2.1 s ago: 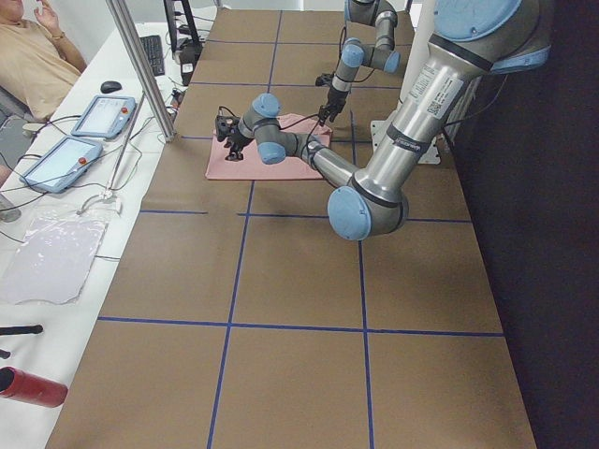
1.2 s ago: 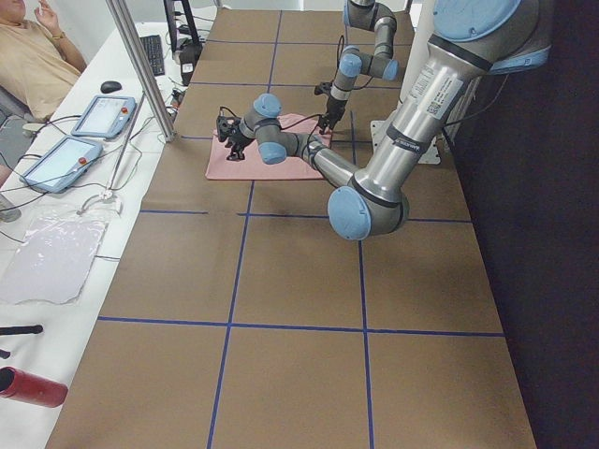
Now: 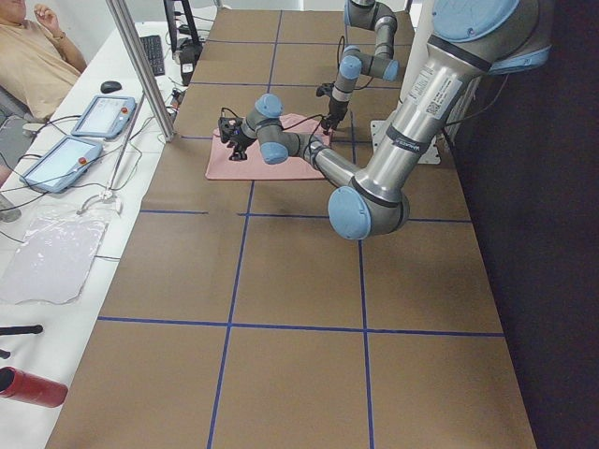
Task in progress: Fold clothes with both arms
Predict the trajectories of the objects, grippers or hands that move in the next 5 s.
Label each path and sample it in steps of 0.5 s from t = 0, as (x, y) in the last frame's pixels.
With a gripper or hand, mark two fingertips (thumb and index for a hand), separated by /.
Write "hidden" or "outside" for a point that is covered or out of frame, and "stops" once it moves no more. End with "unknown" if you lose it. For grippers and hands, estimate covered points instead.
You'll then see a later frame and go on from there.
pink shirt: (271, 149) (271, 149) (271, 149) (273, 148) (274, 148) (274, 148) (274, 148) (274, 148) (277, 147) (288, 143) (299, 140)
robot's left gripper: (231, 160)/(230, 149) (231, 161)/(230, 150) (232, 164)/(230, 152) (235, 160)/(233, 148) (281, 156)/(276, 144) (320, 164)/(312, 153) (334, 176)/(325, 166) (341, 178)/(332, 169) (340, 174)/(337, 170) (339, 165)/(339, 165) (355, 156)/(355, 156)
robot's right gripper: (326, 135)/(334, 131) (327, 136)/(334, 132) (329, 134)/(329, 133) (329, 130)/(330, 130) (332, 127)/(332, 127) (332, 127)/(333, 127) (333, 125)/(333, 125) (333, 125)/(333, 125) (333, 125)/(333, 125) (334, 125)/(334, 124) (355, 115)/(356, 115)

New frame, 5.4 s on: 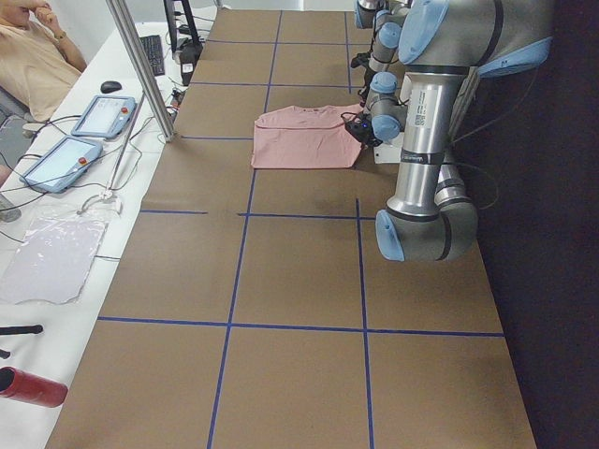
pink shirt: (307, 138) (299, 139) (291, 140) (284, 140) (279, 139) (276, 140) stops
robot's left gripper: (363, 148)/(363, 148) (329, 132)/(329, 132) (289, 140)/(289, 140) (269, 153)/(269, 153) (257, 155)/(257, 154) (251, 151)/(251, 151) (245, 153)/(245, 153) (229, 166)/(227, 158) (221, 173)/(217, 158) (199, 198)/(202, 182) (183, 247)/(198, 224)
robot's right gripper: (363, 107)/(363, 107) (324, 95)/(325, 95) (285, 102)/(285, 102) (272, 111)/(273, 111) (263, 112)/(264, 112) (260, 110)/(261, 110) (258, 110)/(259, 110) (241, 111)/(251, 106) (236, 98)/(248, 91) (242, 72)/(249, 62) (246, 28)/(250, 21)

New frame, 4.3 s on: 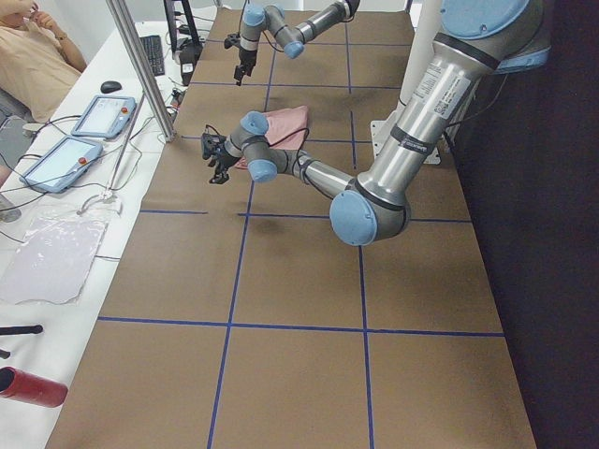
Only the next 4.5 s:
human hand on the left: (28, 11)/(36, 8) (28, 11)/(36, 7) (27, 10)/(35, 6) (24, 11)/(31, 5) (21, 12)/(26, 4) (24, 15)/(29, 7) (40, 22)/(46, 15) (50, 31)/(58, 25) (52, 39)/(61, 37) (55, 48)/(65, 48)
human hand on the right: (33, 21)/(29, 14) (33, 19)/(29, 13) (34, 18)/(30, 11) (34, 19)/(30, 13) (34, 20)/(31, 14) (37, 20)/(33, 15) (43, 19)/(41, 14) (48, 25)/(45, 20) (52, 41)/(47, 36) (55, 56)/(48, 52)
robot's left gripper: (212, 182)/(211, 167) (186, 224)/(196, 205) (179, 273)/(198, 247) (201, 328)/(219, 295) (242, 338)/(251, 302) (264, 314)/(272, 280) (274, 317)/(281, 284) (276, 317)/(288, 285) (270, 313)/(284, 282) (269, 313)/(284, 282)
robot's right gripper: (239, 88)/(249, 79) (242, 47)/(247, 39) (259, 20)/(260, 12) (280, 12)/(279, 4) (283, 13)/(283, 5) (283, 14)/(283, 6) stops

